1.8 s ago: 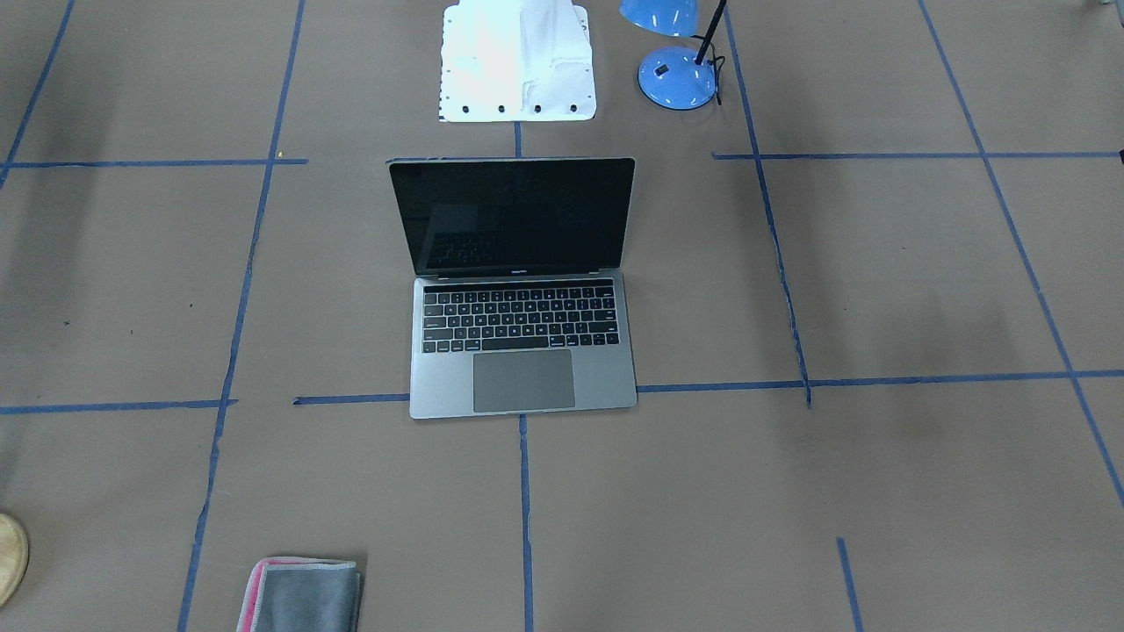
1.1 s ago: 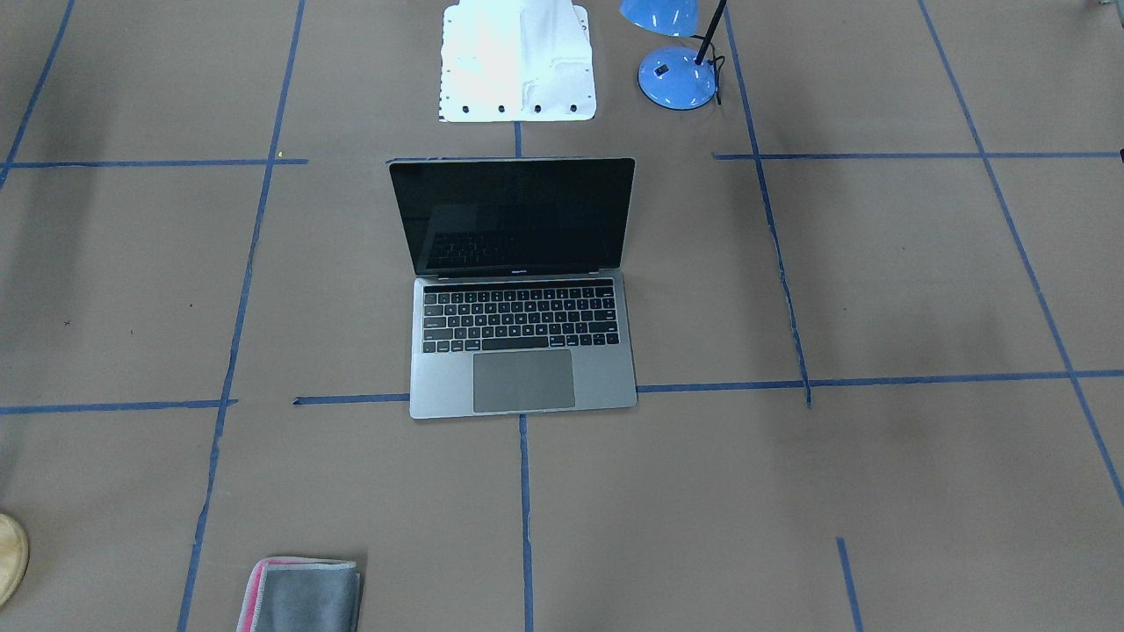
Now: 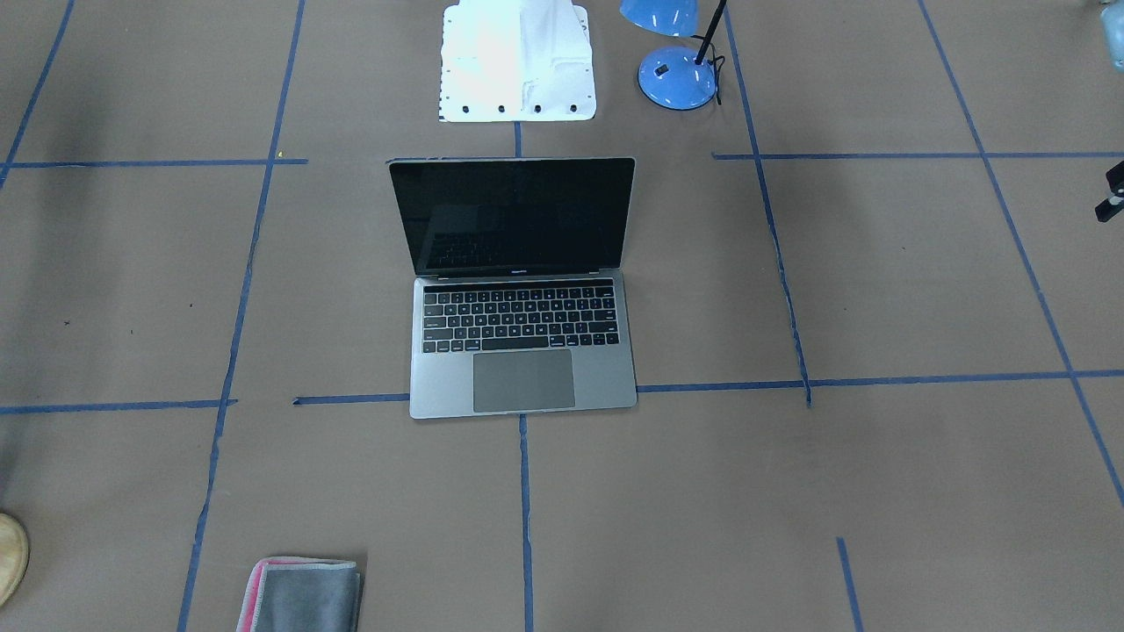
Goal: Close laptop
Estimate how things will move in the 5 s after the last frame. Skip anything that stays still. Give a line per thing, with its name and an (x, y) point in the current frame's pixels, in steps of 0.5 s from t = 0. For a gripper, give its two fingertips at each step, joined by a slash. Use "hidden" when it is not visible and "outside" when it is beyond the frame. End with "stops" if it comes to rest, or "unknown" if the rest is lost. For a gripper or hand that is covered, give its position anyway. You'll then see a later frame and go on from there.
robot's left gripper: outside/(1099, 220) (1062, 241)/(1001, 225) (945, 230)/(893, 212) (828, 208)/(779, 190) (737, 186)/(691, 166) (659, 177)/(626, 164) (603, 158)/(602, 158) (589, 157)/(588, 157) (594, 173)/(593, 173) (601, 186)/(600, 185) (607, 193)/(606, 193)
robot's right gripper: outside (68, 187)/(13, 215) (201, 165)/(153, 193) (315, 145)/(270, 173) (401, 137)/(358, 164) (454, 139)/(424, 155) (448, 151)/(448, 151) (439, 166)/(439, 166) (438, 182)/(438, 182) (439, 188)/(439, 188) (431, 200)/(431, 200)

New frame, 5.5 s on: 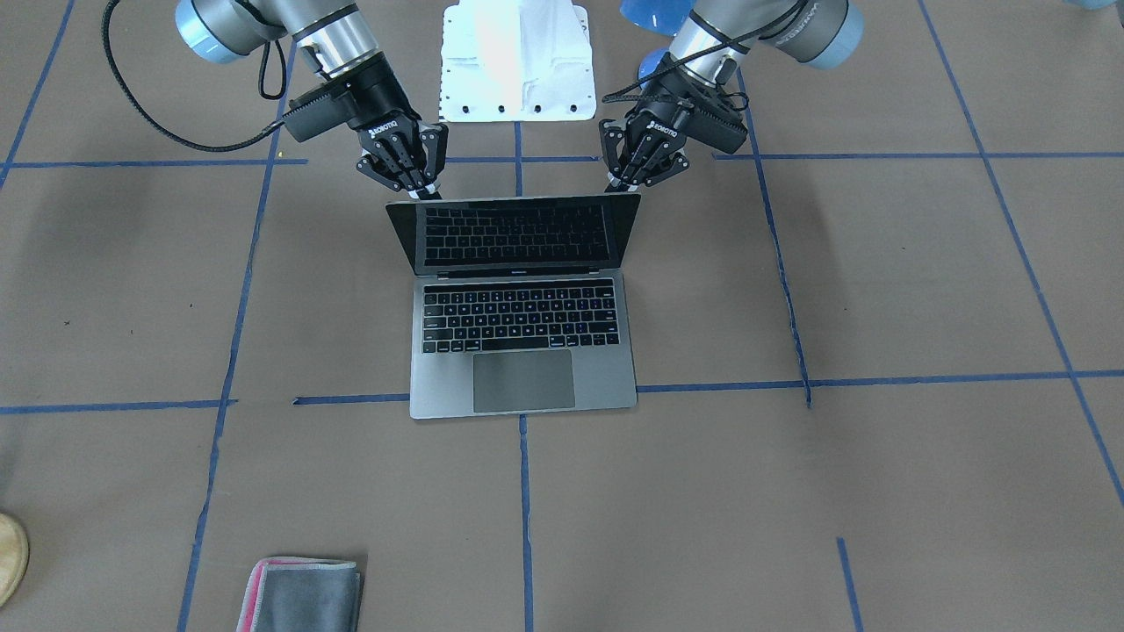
grey laptop: (518, 305) (519, 319) (521, 333) (522, 341) stops
robot's left gripper: (606, 204)/(605, 204) (604, 228)/(603, 228) (606, 250)/(605, 250) (609, 276)/(608, 276) (613, 304)/(613, 304) (612, 332)/(611, 332) (617, 336)/(608, 336) (660, 323)/(604, 325) (709, 281)/(647, 285) (810, 254)/(745, 253) (1009, 232)/(938, 221)
robot's right gripper: (440, 210)/(440, 210) (434, 237)/(434, 237) (431, 271)/(431, 271) (427, 298)/(427, 298) (425, 319)/(425, 319) (429, 342)/(429, 342) (446, 338)/(424, 337) (450, 317)/(390, 313) (426, 293)/(360, 291) (337, 272)/(267, 276) (161, 259)/(81, 271)

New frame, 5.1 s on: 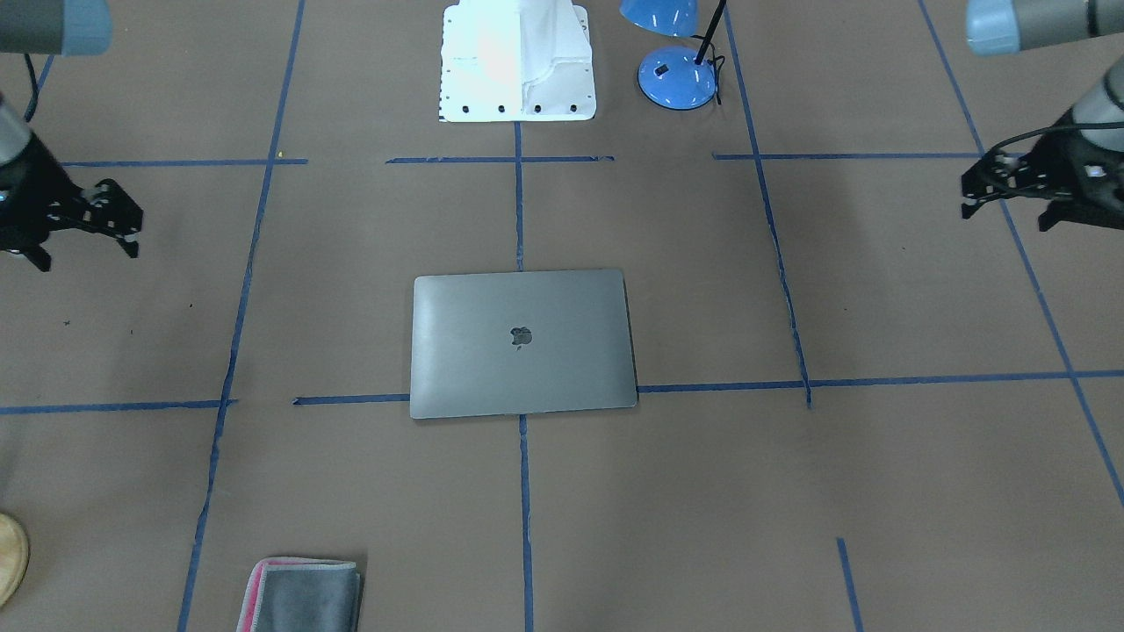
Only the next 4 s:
robot's left gripper: (1031, 229)/(960, 217) outside/(1108, 177) outside stops
robot's right gripper: (138, 256)/(57, 269) outside outside stops

